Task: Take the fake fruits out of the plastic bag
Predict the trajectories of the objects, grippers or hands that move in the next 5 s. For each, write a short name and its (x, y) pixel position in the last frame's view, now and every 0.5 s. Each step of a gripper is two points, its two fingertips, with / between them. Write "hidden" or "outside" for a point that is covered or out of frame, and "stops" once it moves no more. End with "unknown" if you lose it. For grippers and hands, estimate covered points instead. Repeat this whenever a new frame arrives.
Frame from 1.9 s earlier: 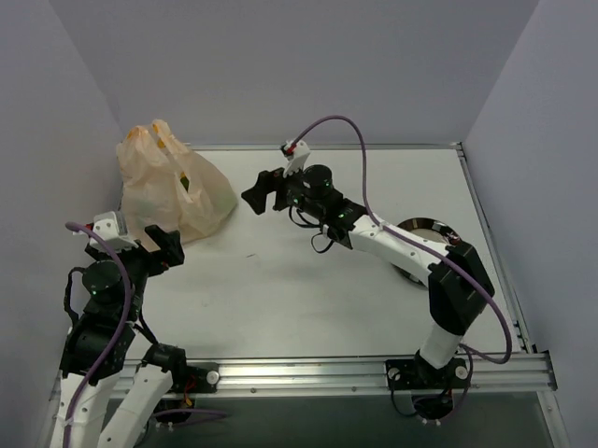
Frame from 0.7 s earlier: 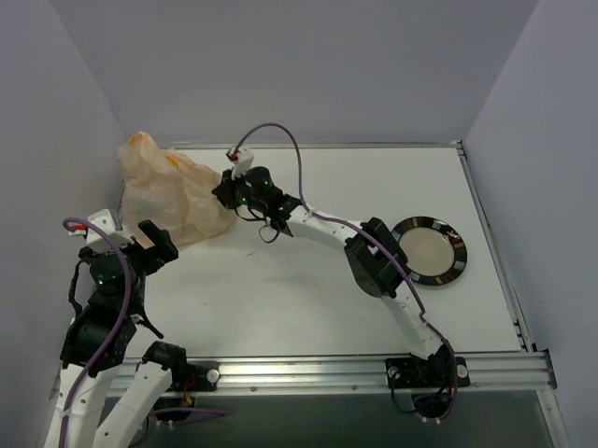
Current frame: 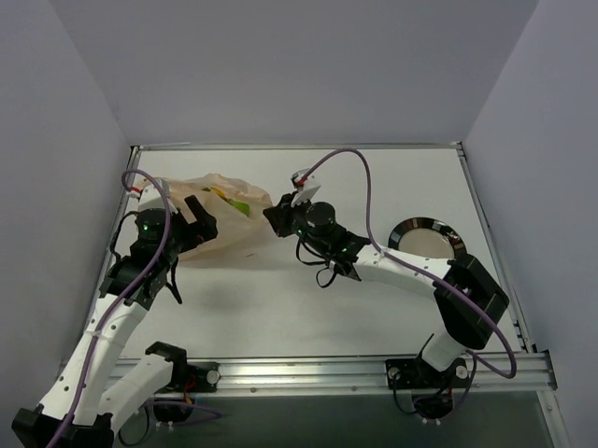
translucent orange plastic bag: (210, 217) (228, 225) (241, 233) (227, 235) (222, 236) (225, 234) (224, 230) (227, 223) (225, 214) (236, 200) (249, 241)
green fake pear: (239, 209) (255, 218) (240, 225) (235, 228) (237, 233) (236, 229) (234, 228) (231, 222) (230, 220) hidden (295, 249)
red fake berry bunch with leaves: hidden hidden (207, 223) (213, 238) (219, 248) (220, 242) (216, 234) (211, 224) hidden hidden (244, 247)
robot's left gripper: (183, 230)/(213, 219) (180, 218)/(207, 204) (207, 219)/(207, 219) (201, 267)/(201, 267) (210, 280)/(210, 280) (216, 270)/(217, 270) (194, 265)/(218, 249) (196, 247)/(208, 239) (205, 225)/(205, 225) (194, 193)/(194, 193) (216, 260)/(216, 260)
robot's right gripper: (264, 211)/(264, 211) (284, 221)/(284, 221) (302, 228)/(302, 228) (283, 227)/(285, 226) (281, 219)/(294, 218) (273, 220)/(301, 207) (254, 227)/(279, 208) (238, 211)/(262, 198) (242, 195)/(242, 195) (238, 151)/(238, 151) (284, 226)/(284, 226)

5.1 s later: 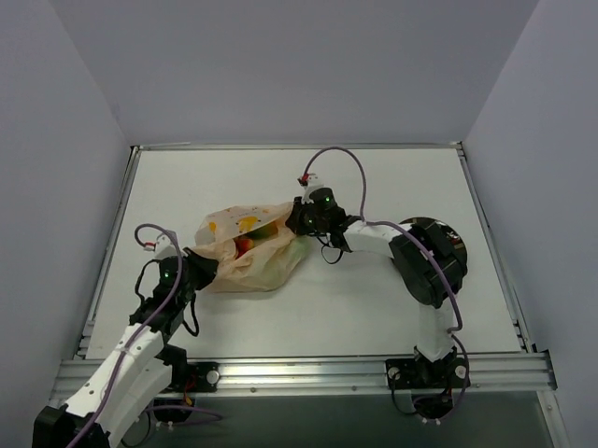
green fake pear: (295, 249) (301, 258) (285, 237) (282, 229) (283, 228) (283, 228) (283, 228) (284, 231) (284, 231) (285, 231) hidden
red fake berry bunch with leaves: (244, 247) (248, 259) (239, 248) (236, 244) stops
green-orange fake mango: (263, 231) (269, 244) (254, 225) (250, 219) stops
robot's left gripper: (215, 260)/(215, 260) (220, 280)/(220, 280) (215, 287)/(215, 287) (204, 288)/(211, 283) (171, 262)/(187, 252) (240, 227)/(240, 227) (236, 215)/(236, 215) (218, 229)/(233, 224) (222, 214)/(247, 207) (220, 217)/(220, 217) (219, 218)/(219, 218)
robot's right gripper: (287, 224)/(287, 224) (295, 232)/(295, 232) (272, 202)/(272, 202) (273, 191)/(273, 191) (281, 193)/(281, 193) (280, 193)/(280, 193) (279, 196)/(279, 196) (279, 199)/(280, 199) (279, 199)/(280, 199) (278, 199)/(282, 198) (271, 199)/(301, 190)

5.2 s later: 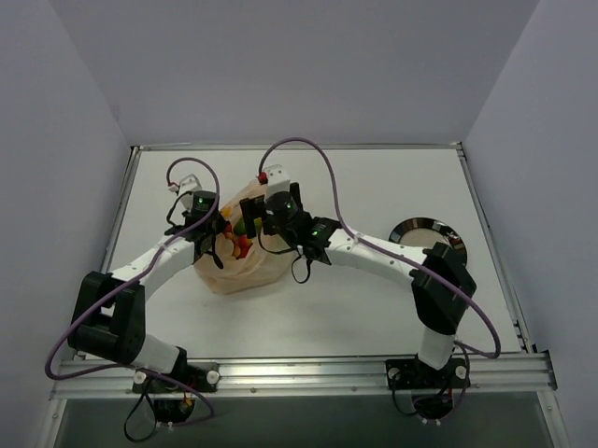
green fake pear: hidden (276, 251) (274, 250) (273, 251) (271, 252) (267, 256) (264, 258) (263, 259) (265, 258) hidden hidden
robot's left gripper: (220, 218)/(220, 218) (215, 213)/(215, 213) (205, 220)/(223, 207) (192, 241)/(217, 227) (221, 259)/(249, 248) (235, 253)/(235, 253) (228, 278)/(228, 278) (230, 280)/(230, 280) (234, 277)/(234, 277) stops
robot's right gripper: (247, 219)/(278, 208) (299, 257)/(299, 257) (301, 266)/(302, 265) (297, 263)/(298, 262) (292, 263)/(294, 263) (289, 267)/(294, 266) (285, 247)/(302, 241) (251, 257)/(265, 249) (255, 265)/(279, 251) (261, 255)/(279, 246) (285, 226)/(303, 220)

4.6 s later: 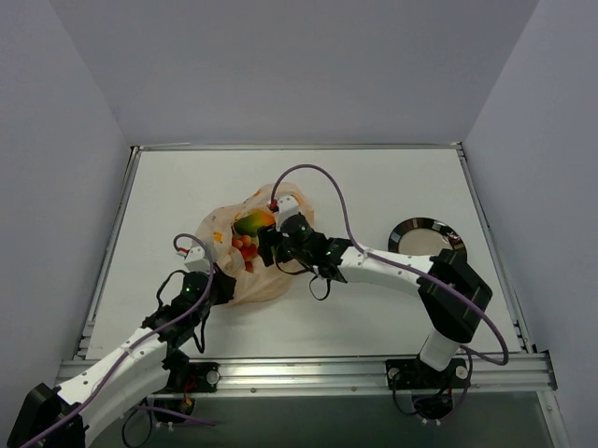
translucent orange plastic bag: (254, 245) (256, 243) (257, 243) (257, 243) (255, 243) (253, 243) (251, 244) (250, 245) (247, 247) (243, 251) (242, 252)
green fake pear: hidden (410, 204) hidden (427, 233) stops
red fake berry bunch with leaves: (245, 250) (246, 250) (247, 250) (247, 250) (246, 250) (243, 251) (241, 252) (238, 251) (234, 252) stops
robot's left gripper: (235, 278)/(235, 278) (236, 276)/(236, 276) (240, 277)/(240, 277) (240, 277)/(240, 277) (238, 276)/(238, 276) (227, 276)/(227, 276) (227, 278)/(227, 278) (226, 277)/(226, 277) (218, 276)/(218, 276) (213, 282)/(213, 282) (213, 286)/(213, 286)
robot's right gripper: (260, 251)/(278, 242) (328, 205)/(347, 203) (413, 229)/(429, 242) (411, 229)/(433, 247) (314, 205)/(319, 205) (243, 243)/(258, 235) (226, 245)/(249, 239) (230, 240)/(231, 240) (223, 241)/(242, 236) (213, 262)/(234, 256) (224, 256)/(240, 250)

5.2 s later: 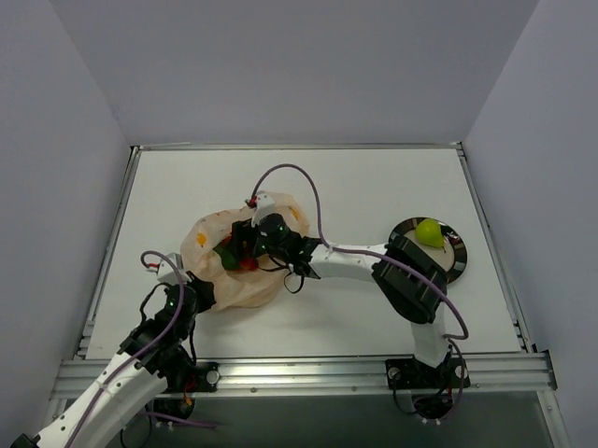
red fake berry bunch with leaves: (236, 255) (240, 248) (242, 247) (256, 252) (321, 196) (403, 235) (408, 244) stops
robot's left gripper: (212, 284)/(212, 284) (210, 273)/(210, 273) (207, 268)/(207, 268) (200, 260)/(200, 260) (208, 263)/(208, 263) (214, 263)/(214, 263) (217, 263)/(217, 263) (219, 265)/(219, 265) (220, 272)/(220, 272) (219, 278)/(219, 278) (219, 278)/(219, 278)
robot's right gripper: (227, 246)/(245, 238) (235, 242)/(252, 233) (236, 235)/(252, 225) (256, 251)/(273, 243) (320, 188)/(340, 187) (402, 217)/(421, 228) (411, 230)/(429, 241) (405, 231)/(430, 248) (330, 219)/(333, 219) (244, 242)/(249, 237) (239, 237)/(253, 215)

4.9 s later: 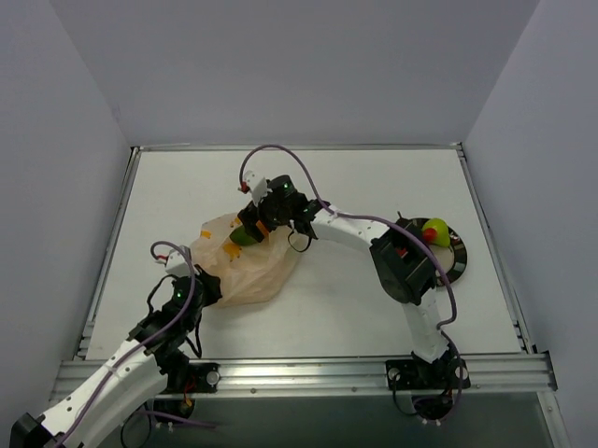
translucent orange plastic bag: (247, 250) (245, 251) (243, 250) (242, 250) (245, 250) (249, 248) (256, 246) (260, 245) stops
green-orange fake mango: (249, 232) (244, 238) (241, 243) (238, 247) (242, 240) (272, 237) hidden hidden (443, 258) stops
robot's left gripper: (219, 278)/(219, 278) (218, 278)/(218, 278) (216, 278)/(216, 278) (214, 276)/(214, 276) (213, 273)/(213, 273) (212, 264)/(212, 264) (218, 260)/(218, 260) (221, 259)/(221, 259) (222, 260)/(222, 260) stops
robot's right gripper: (244, 232)/(258, 212) (238, 251)/(252, 228) (234, 256)/(248, 234) (227, 257)/(236, 243) (233, 249)/(245, 234) (264, 260)/(279, 247) (377, 216)/(398, 223) (449, 239)/(462, 256) (437, 250)/(449, 266) (440, 243)/(455, 263) (382, 211)/(384, 212)

